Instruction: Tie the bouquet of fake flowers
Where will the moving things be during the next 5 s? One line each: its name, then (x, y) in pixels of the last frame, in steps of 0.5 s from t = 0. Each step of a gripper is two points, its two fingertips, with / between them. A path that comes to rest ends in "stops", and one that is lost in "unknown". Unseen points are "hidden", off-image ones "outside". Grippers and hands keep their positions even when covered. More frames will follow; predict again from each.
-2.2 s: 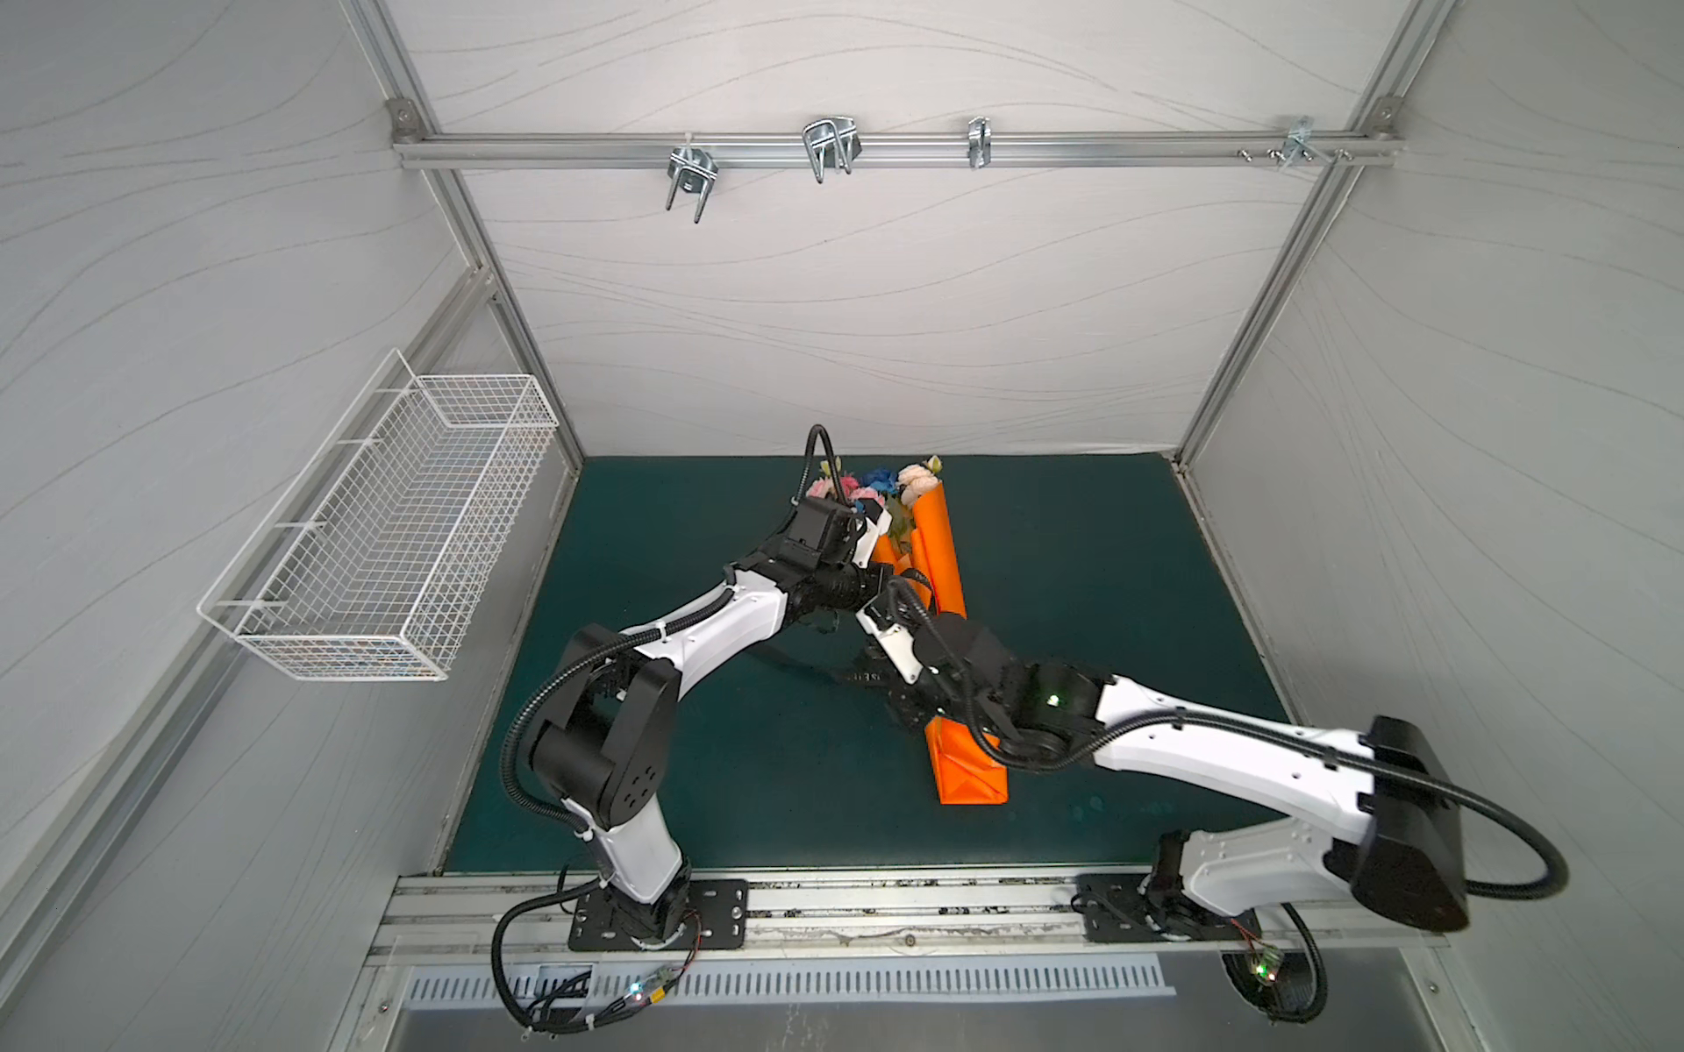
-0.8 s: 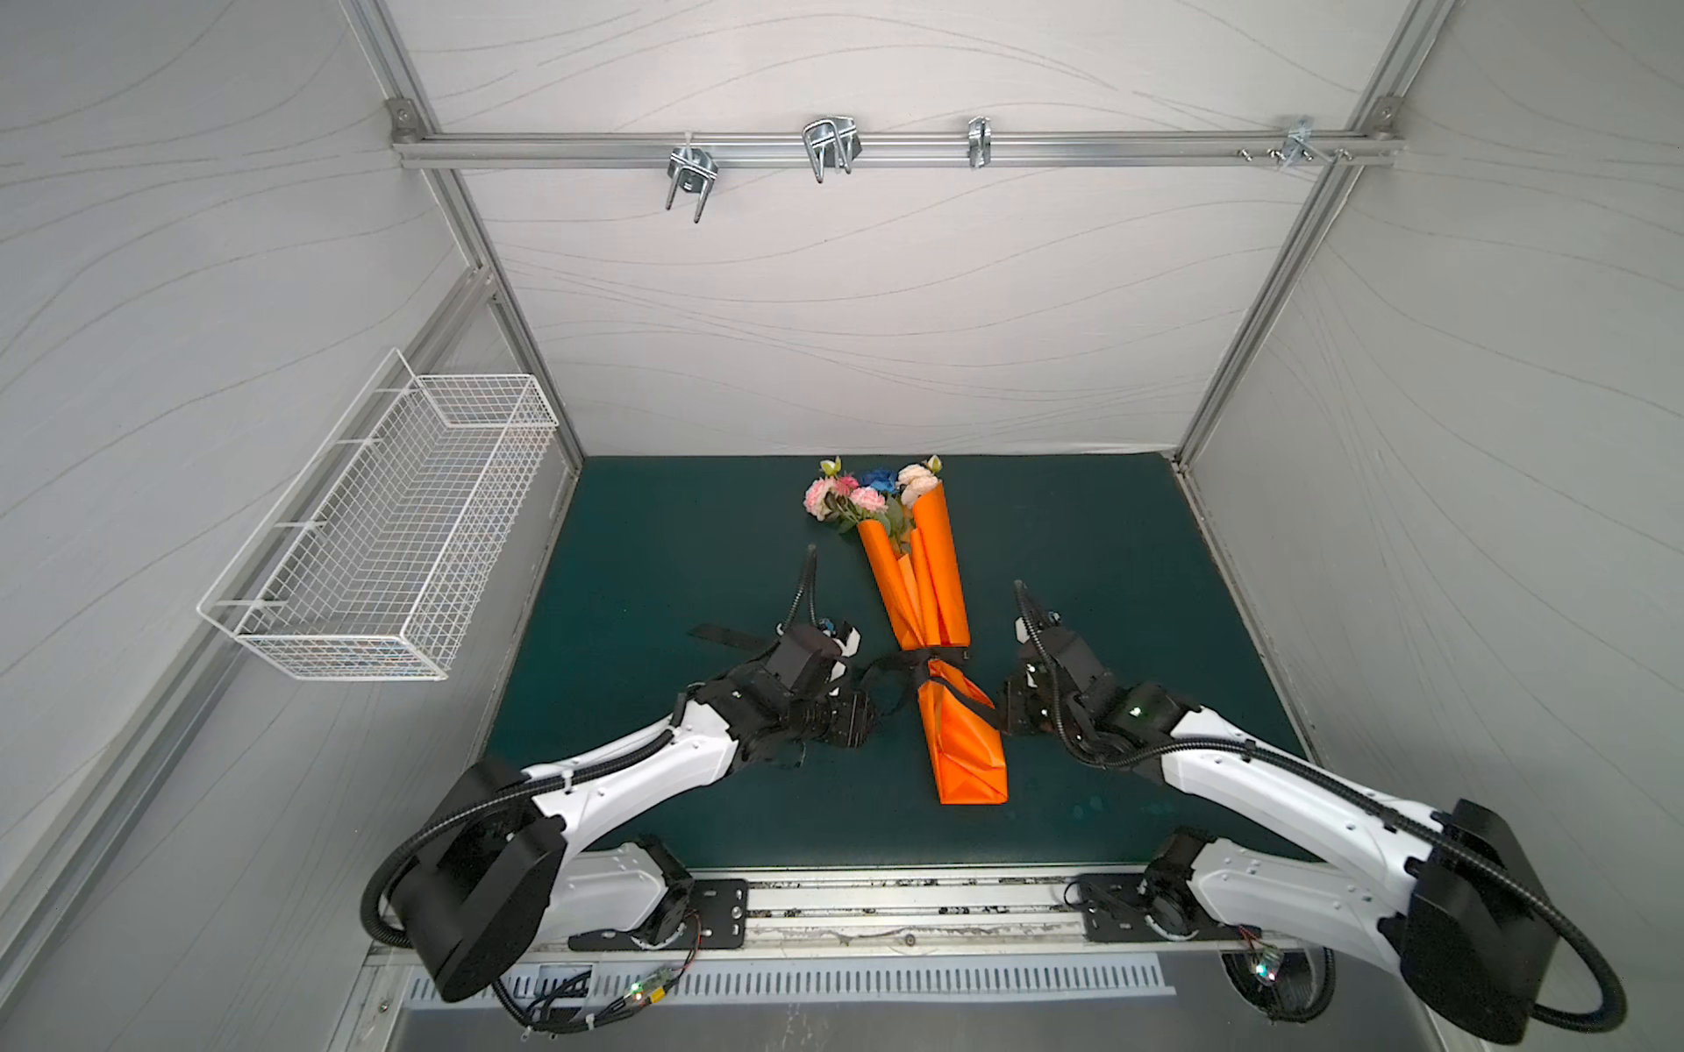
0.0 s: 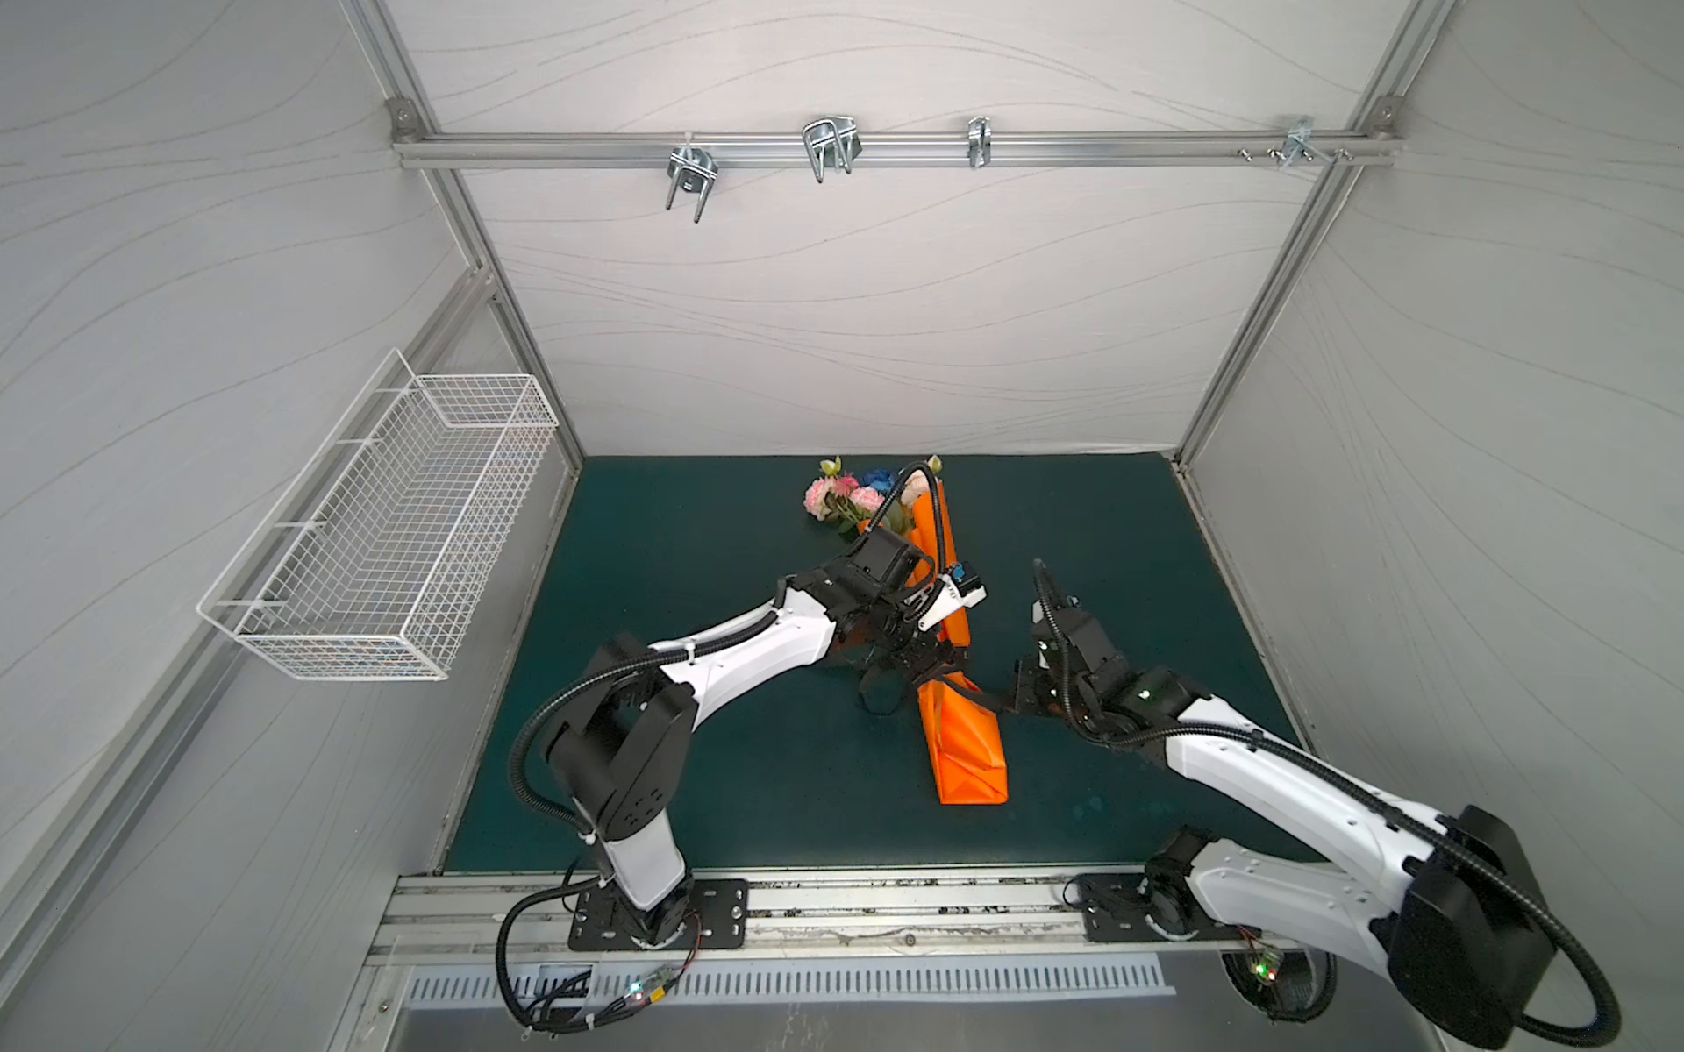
robot's right gripper: (1017, 678)/(1018, 678) (1013, 691)/(1013, 691) (1023, 689)/(1023, 689) (1026, 671)/(1045, 676) (1001, 686)/(1027, 684) (968, 705)/(991, 700) (973, 699)/(987, 697) (977, 678)/(980, 678) (960, 673)/(961, 673) (950, 647)/(950, 647) (943, 638)/(943, 638)

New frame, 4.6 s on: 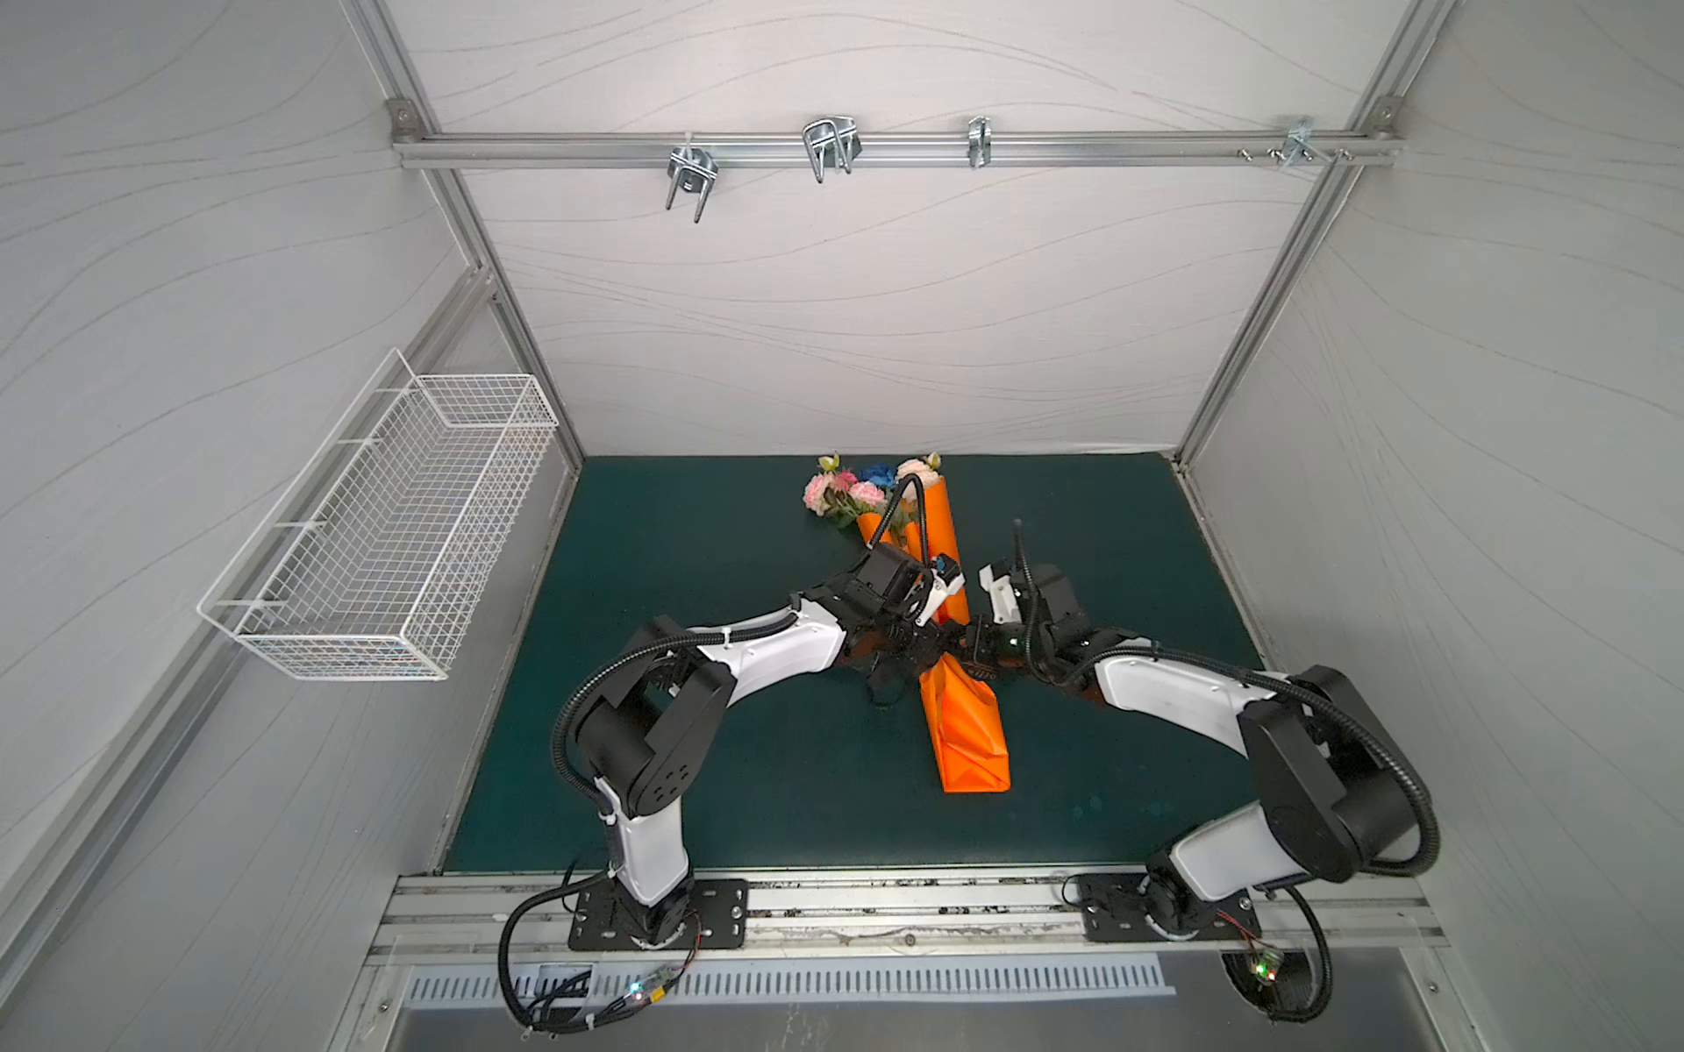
black ribbon: (908, 660) (903, 659) (900, 657) (900, 656) (895, 652) (888, 649) (882, 648) stops
robot's left gripper: (941, 641)/(941, 641) (940, 633)/(945, 636) (935, 624)/(948, 631) (935, 621)/(935, 621) (942, 618)/(943, 618) (937, 626)/(943, 628) (916, 623)/(937, 627) (898, 616)/(922, 617) (898, 594)/(923, 595) (848, 594)/(872, 588) (862, 612)/(880, 607)
robot's right gripper: (949, 641)/(949, 641) (939, 637)/(940, 637) (940, 638)/(940, 639) (938, 633)/(939, 633) (927, 628)/(927, 628) (914, 624)/(914, 624) (902, 609)/(903, 609) (890, 611)/(890, 611) (887, 616)/(887, 616) stops

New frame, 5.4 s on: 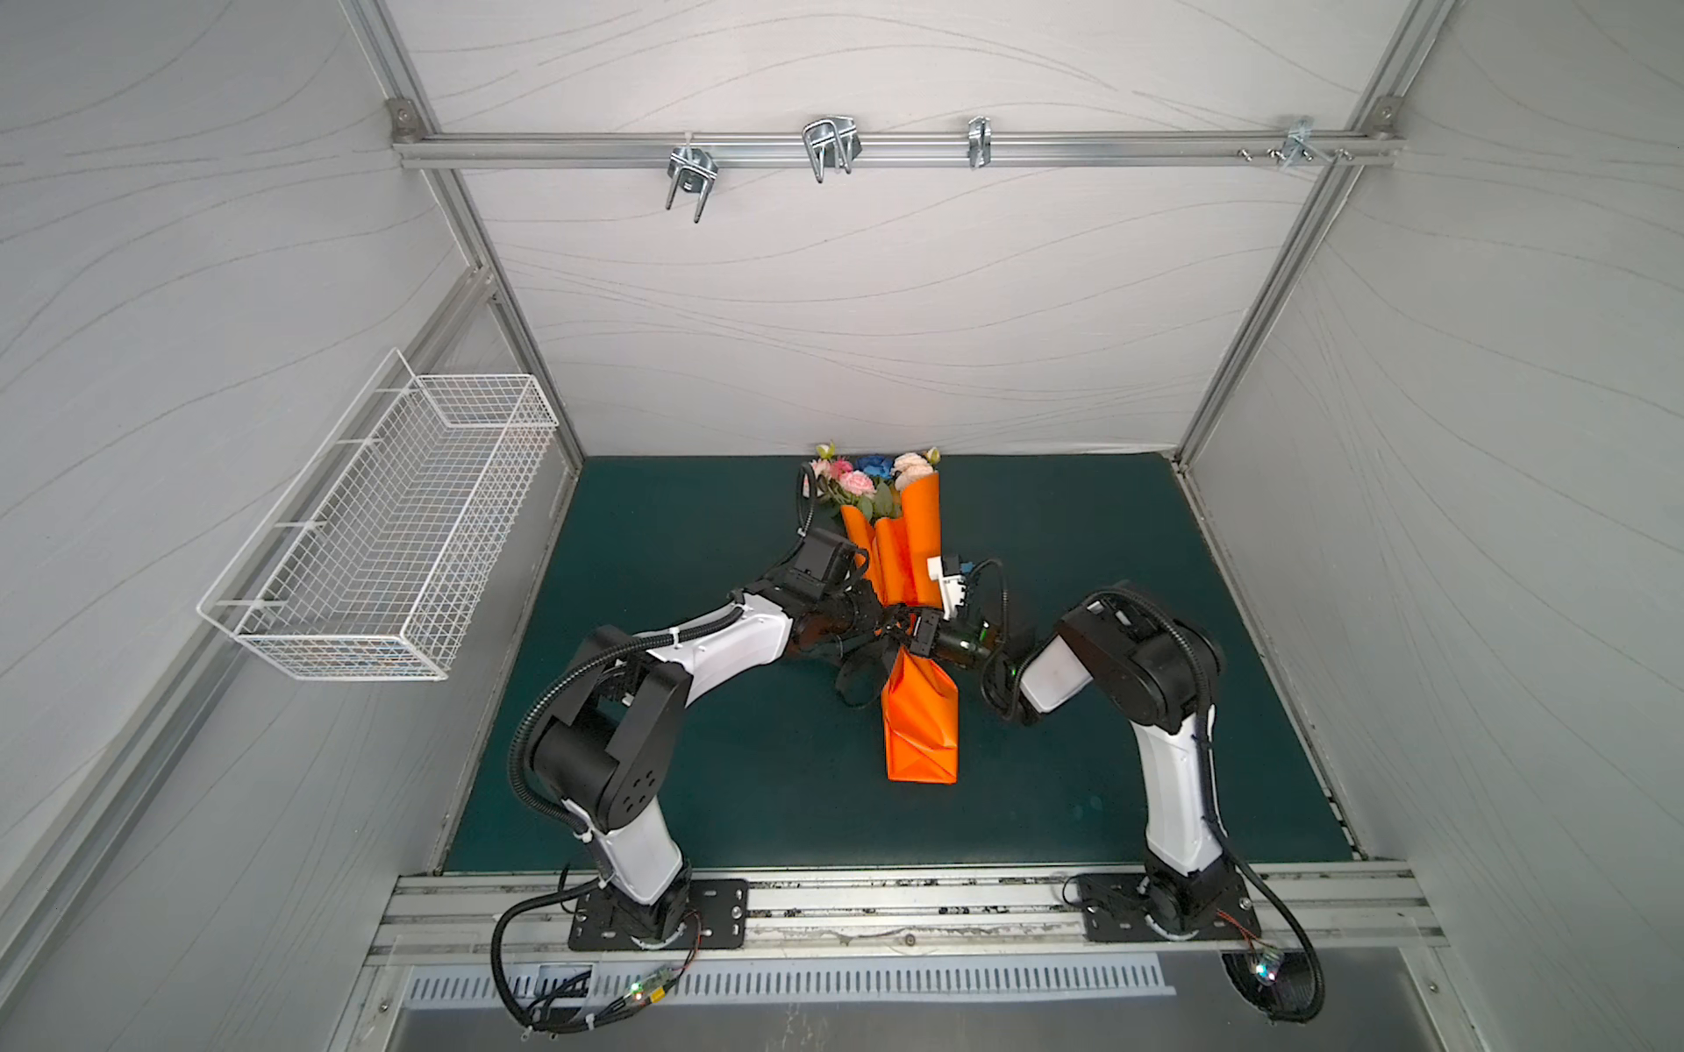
robot's left gripper: (867, 617)/(883, 611) (875, 611)/(885, 607) (878, 604)/(881, 603) (879, 603)/(879, 603) (877, 598)/(877, 598) (885, 596)/(886, 596) (884, 593)/(885, 593) (893, 587)/(894, 587) (925, 577)/(925, 577) stops
robot's right gripper: (877, 616)/(877, 616) (877, 617)/(877, 617) (873, 618)/(873, 618) (877, 620)/(879, 620) (894, 632)/(897, 632) (899, 600)/(904, 599) (885, 619)/(888, 618) (893, 635)/(896, 635) (927, 600)/(933, 599) (906, 606)/(913, 604) (907, 608)/(916, 606)

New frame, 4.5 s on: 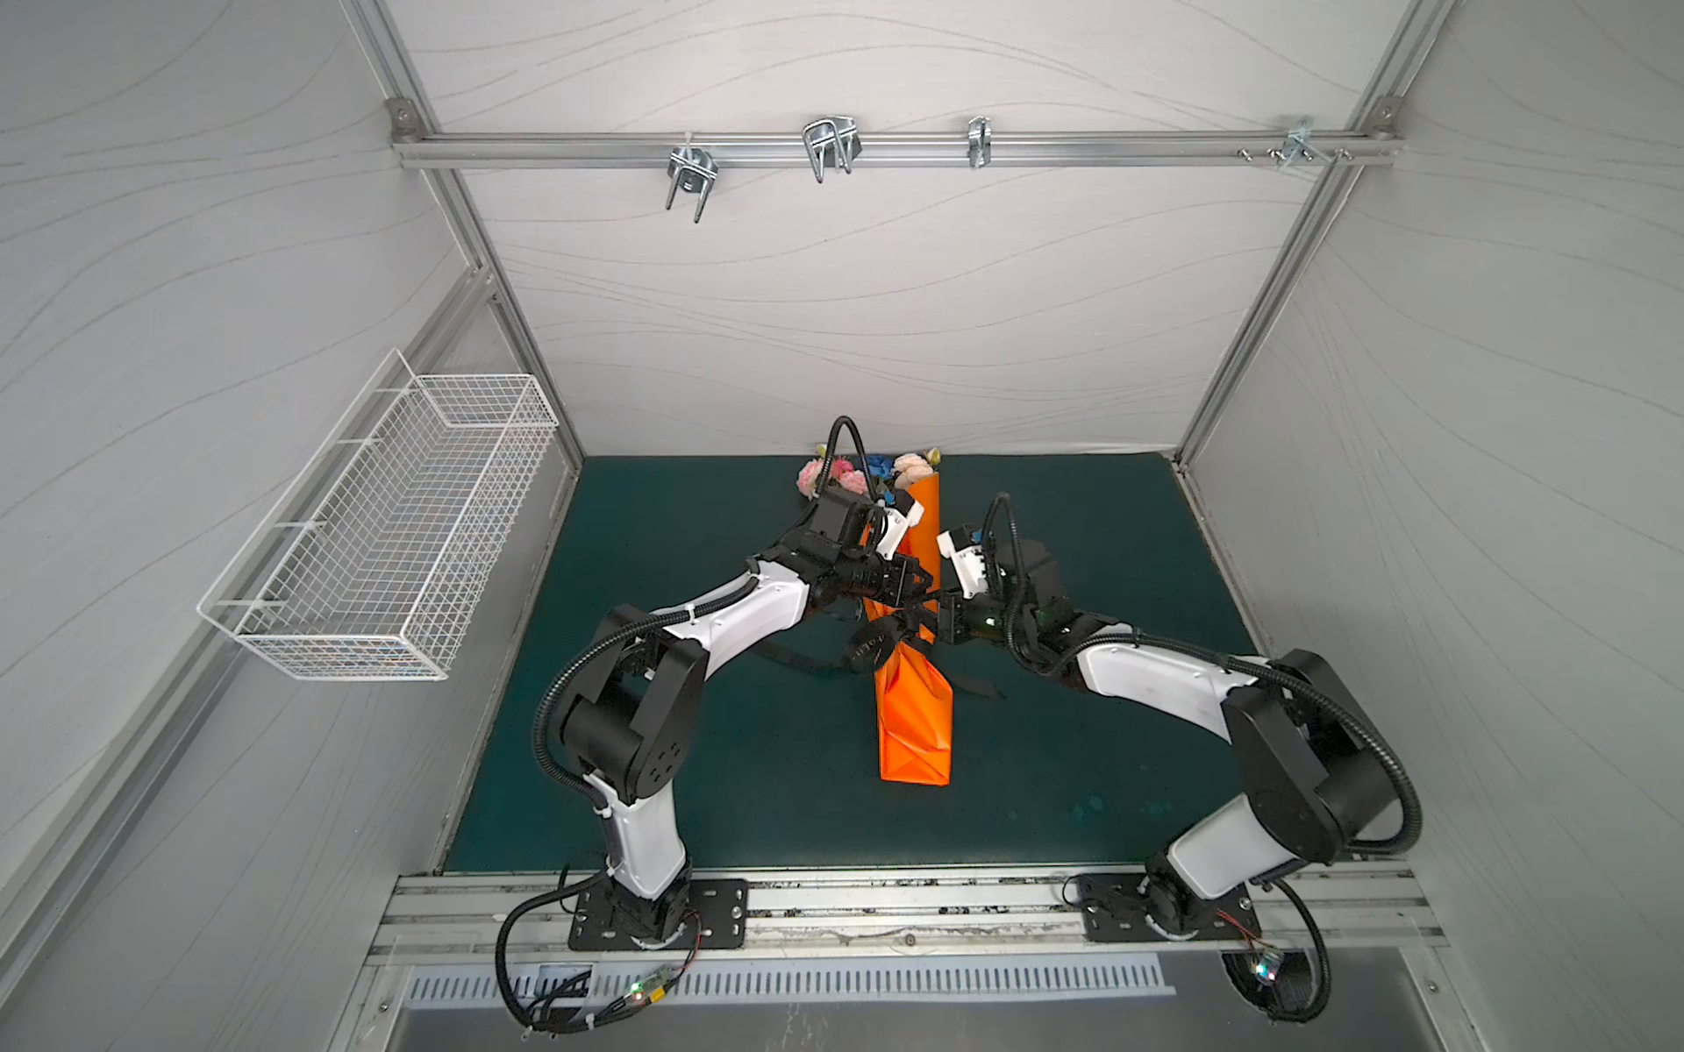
robot's left gripper: (932, 581)/(932, 582) (935, 582)/(935, 582) (939, 578)/(939, 578) (933, 574)/(941, 576) (910, 577)/(933, 580) (871, 630)/(895, 641) (854, 617)/(880, 638) (875, 621)/(887, 633) (876, 627)/(876, 627) (860, 639)/(860, 639) (853, 648)/(854, 648)
robot's right gripper: (906, 606)/(913, 604) (907, 608)/(916, 606) (904, 601)/(912, 600) (909, 595)/(916, 595) (909, 594)/(913, 594) (914, 584)/(914, 584) (910, 584)/(911, 584) (910, 585)/(910, 585) (927, 596)/(927, 596) (944, 612)/(944, 612) (957, 619)/(957, 619)

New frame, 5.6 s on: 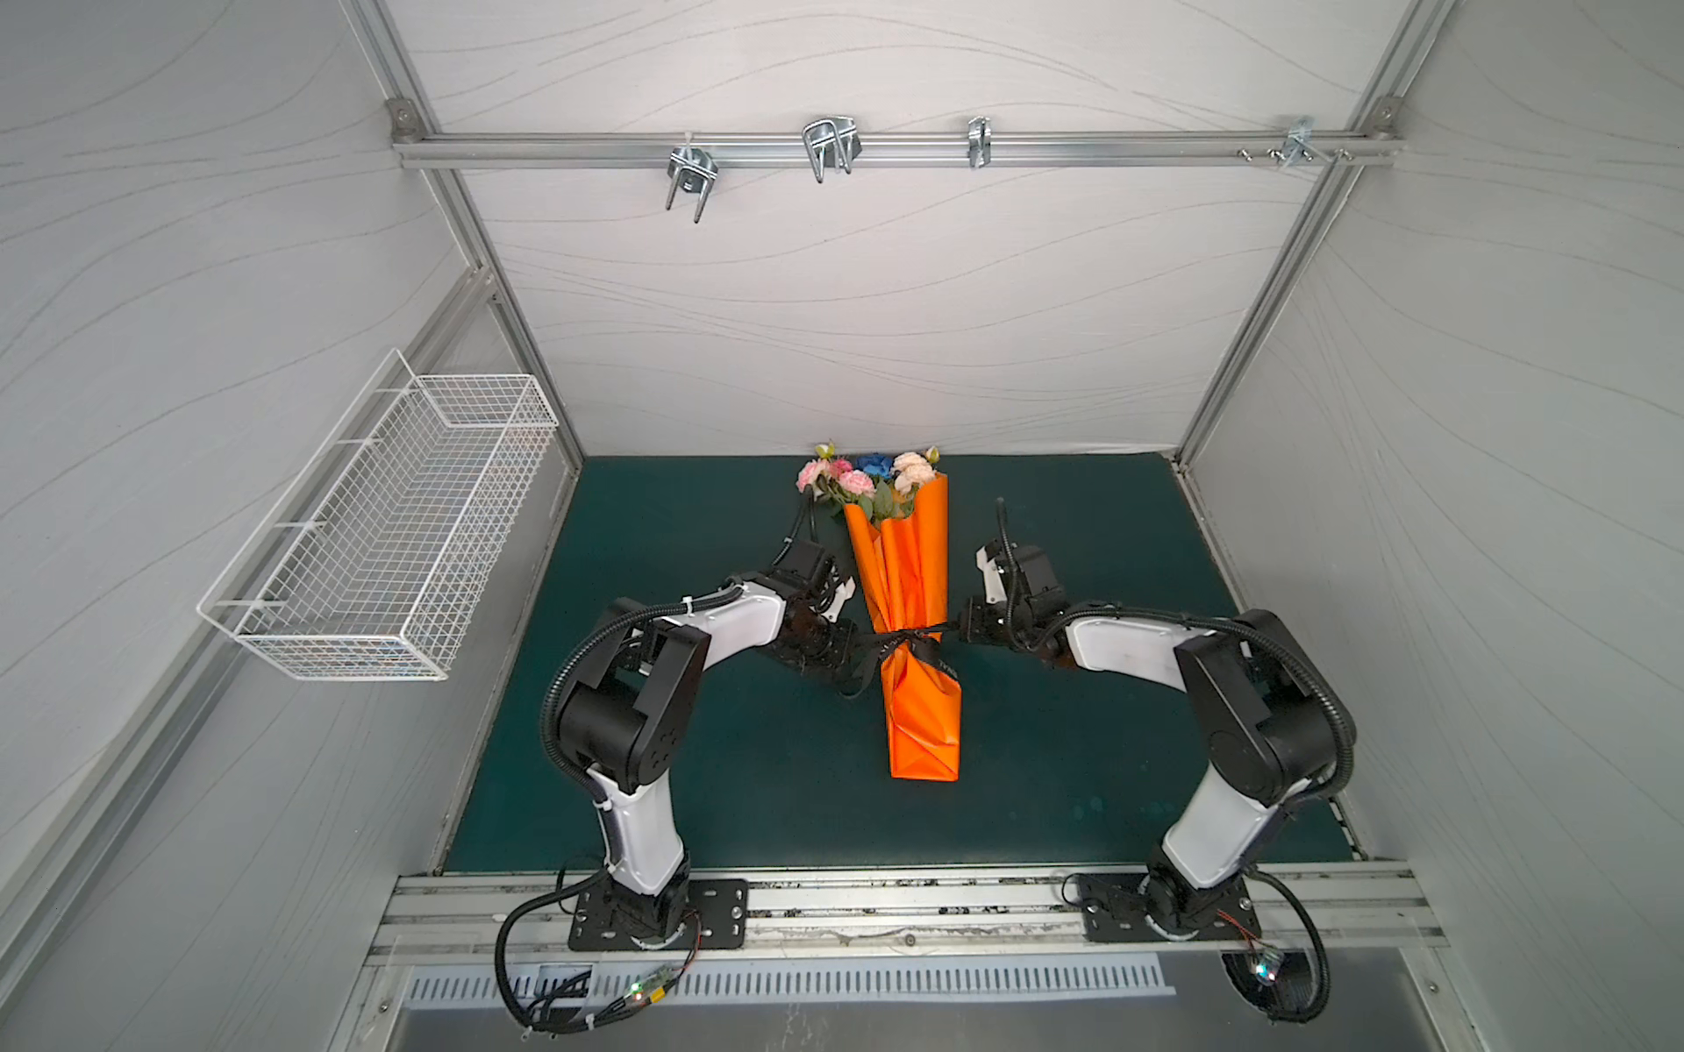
black ribbon: (884, 644) (884, 644) (883, 644) (879, 643) (874, 639) (853, 636) stops
robot's left gripper: (844, 657)/(845, 658) (837, 652)/(837, 652) (830, 650)/(831, 650) (826, 649)/(827, 649) (836, 612)/(836, 612) (830, 579)/(857, 585) (768, 546)/(827, 558) (657, 654)/(726, 647) (650, 641)/(713, 632) (658, 616)/(717, 608) (663, 602)/(722, 595)
robot's right gripper: (962, 618)/(963, 618) (971, 623)/(971, 623) (974, 626)/(975, 626) (978, 625)/(978, 625) (960, 596)/(970, 599) (959, 601)/(976, 609) (1015, 593)/(1057, 610) (1104, 625)/(1171, 645) (1100, 629)/(1166, 640) (1071, 610)/(1131, 614) (1058, 586)/(1114, 585)

